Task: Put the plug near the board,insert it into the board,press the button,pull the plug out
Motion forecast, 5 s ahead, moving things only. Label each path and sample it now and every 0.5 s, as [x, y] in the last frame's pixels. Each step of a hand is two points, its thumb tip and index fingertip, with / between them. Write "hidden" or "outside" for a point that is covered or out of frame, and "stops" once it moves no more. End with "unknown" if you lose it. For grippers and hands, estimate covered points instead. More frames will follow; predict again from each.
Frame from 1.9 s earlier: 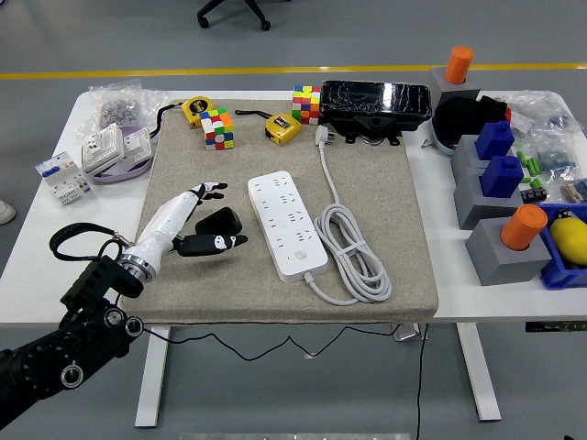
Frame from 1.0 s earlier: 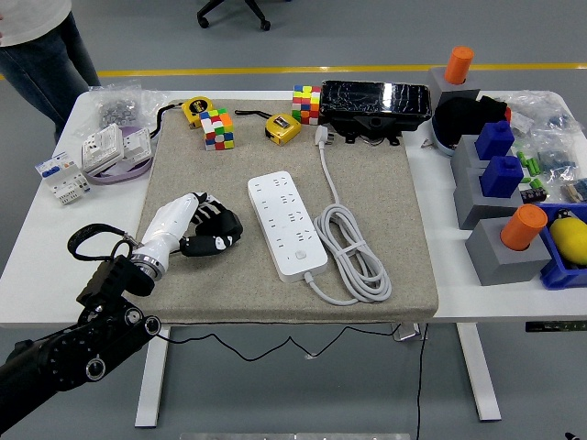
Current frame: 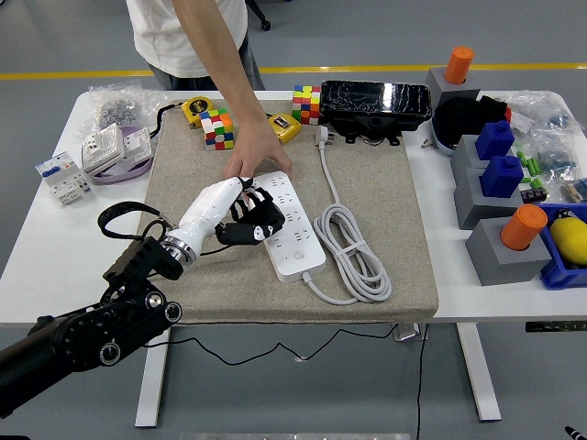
black power adapter plug: [262, 218] [257, 216] [253, 223] [252, 223] stops
left robot hand: [280, 227]/[271, 199] [275, 223]/[267, 196] [271, 229]/[263, 202] [271, 231]/[263, 204] [269, 230]/[262, 203] [267, 231]/[261, 203] [266, 232]/[262, 205] [263, 238]/[262, 200] [260, 228]/[253, 176] [251, 240]/[240, 198] [257, 249]/[246, 209]
human hand on the left: [291, 177]/[246, 189] [290, 178]/[245, 190] [291, 178]/[245, 191] [290, 179]/[245, 191] [290, 178]/[245, 191] [290, 178]/[245, 192] [290, 178]/[245, 192] [291, 178]/[245, 195] [292, 179]/[244, 201] [290, 177]/[244, 205] [291, 180]/[245, 206]

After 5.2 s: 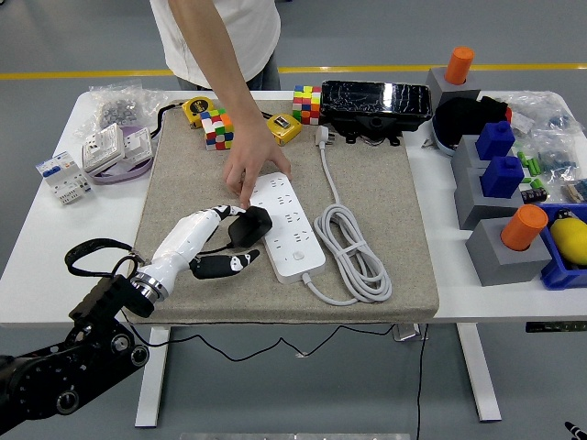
black power adapter plug: [249, 226] [259, 221] [262, 218] [258, 220] stops
left robot hand: [259, 252]/[249, 214] [275, 247]/[262, 206] [283, 242]/[271, 202] [281, 240]/[268, 202] [282, 239]/[270, 202] [285, 240]/[273, 204] [296, 248]/[292, 211] [283, 288]/[294, 241] [282, 299]/[298, 254] [282, 285]/[295, 245] [279, 215]/[281, 197]

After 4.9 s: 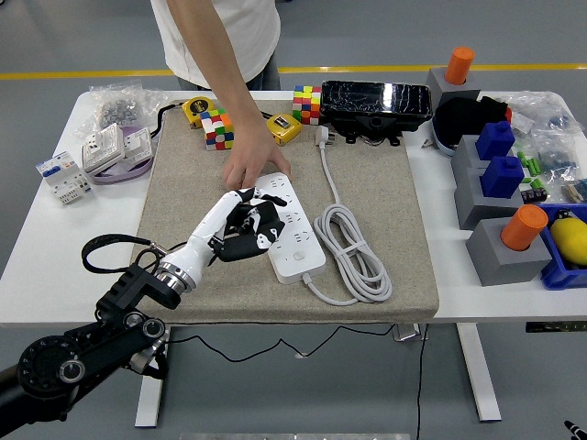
left robot hand: [283, 223]/[286, 203] [283, 226]/[285, 208] [306, 280]/[313, 256] [289, 291]/[301, 250] [284, 298]/[299, 255] [296, 236]/[296, 191] [273, 204]/[270, 187] [281, 221]/[271, 183] [294, 217]/[281, 174] [290, 209]/[277, 174] [280, 224]/[270, 193]

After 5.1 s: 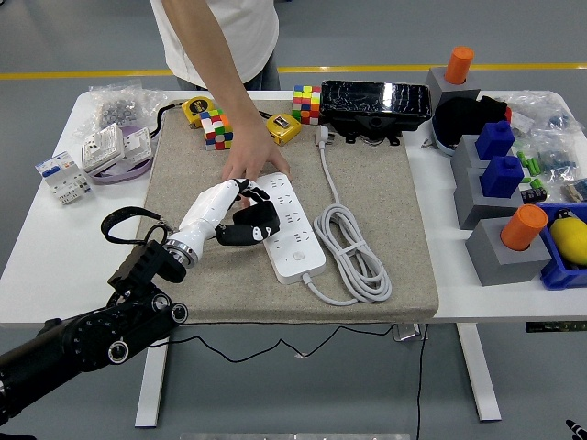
black power adapter plug: [257, 221] [257, 220] [245, 196] [216, 219] [215, 230] stops
left robot hand: [278, 228]/[269, 198] [277, 227]/[270, 199] [261, 203]/[253, 175] [233, 225]/[226, 200] [231, 233]/[221, 192] [200, 194]/[190, 157] [151, 127]/[143, 114] [128, 105]/[122, 99] [131, 104]/[126, 98] [136, 113]/[129, 107] [137, 117]/[131, 112]
human hand on the left: [290, 181]/[246, 206] [290, 181]/[246, 204] [290, 181]/[246, 203] [174, 17]/[160, 53] outside outside outside outside outside outside outside
human hand on the right: outside outside outside [295, 3]/[301, 12] [194, 36]/[202, 46] outside outside outside outside outside outside

